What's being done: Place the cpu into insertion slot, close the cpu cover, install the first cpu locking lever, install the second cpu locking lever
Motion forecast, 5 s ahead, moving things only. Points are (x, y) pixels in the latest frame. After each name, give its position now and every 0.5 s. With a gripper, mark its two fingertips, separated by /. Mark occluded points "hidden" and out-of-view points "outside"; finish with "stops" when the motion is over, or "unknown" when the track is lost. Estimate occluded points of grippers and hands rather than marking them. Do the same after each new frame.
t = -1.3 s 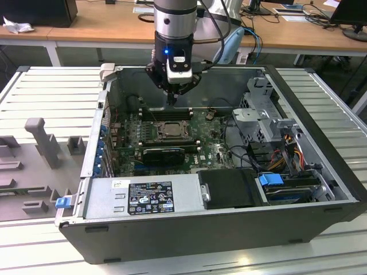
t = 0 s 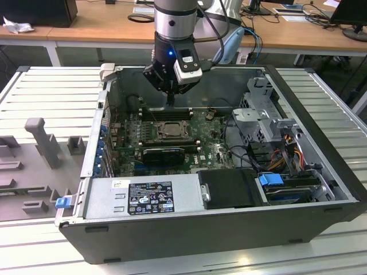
first metal cpu locking lever: (151, 113) (152, 113) (152, 113) (152, 113) (153, 113) (153, 113) (154, 113) (155, 113) (157, 112) (159, 112) (165, 114)
gripper: (171, 105)/(171, 105) (171, 105)/(170, 105) (170, 105)/(170, 105) (155, 111)/(155, 111) (143, 112)/(143, 112) (142, 110)/(141, 110) (143, 109)/(143, 109) (152, 109)/(152, 109) (153, 110)/(153, 110) stops

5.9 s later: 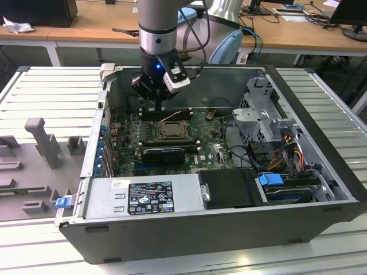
gripper: (159, 110)/(158, 110) (159, 111)/(159, 111) (166, 113)/(165, 113) (170, 113)/(170, 113) (173, 113)/(173, 113) (176, 113)/(175, 113) stops

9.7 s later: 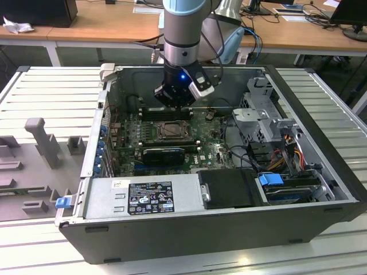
gripper: (177, 117)/(177, 117) (178, 117)/(177, 117) (178, 118)/(177, 118) (178, 116)/(178, 116) (178, 110)/(178, 110) (179, 114)/(179, 114) (180, 122)/(179, 122) (179, 126)/(179, 126) (179, 131)/(179, 131) (174, 132)/(173, 132) (169, 134)/(168, 134)

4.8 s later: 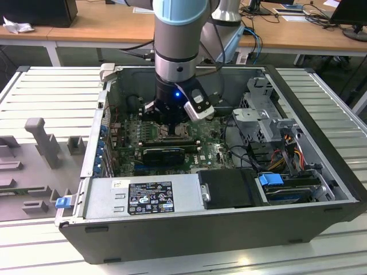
second metal cpu locking lever: (174, 133) (173, 134) (173, 136) (172, 137) (172, 139) stops
gripper: (171, 133)/(170, 133) (168, 135)/(167, 135) (166, 138)/(166, 138) (162, 139)/(162, 139) (160, 140)/(160, 140) (160, 140)/(159, 140) (159, 140)/(159, 140) (158, 140)/(158, 140) (157, 139)/(157, 139) stops

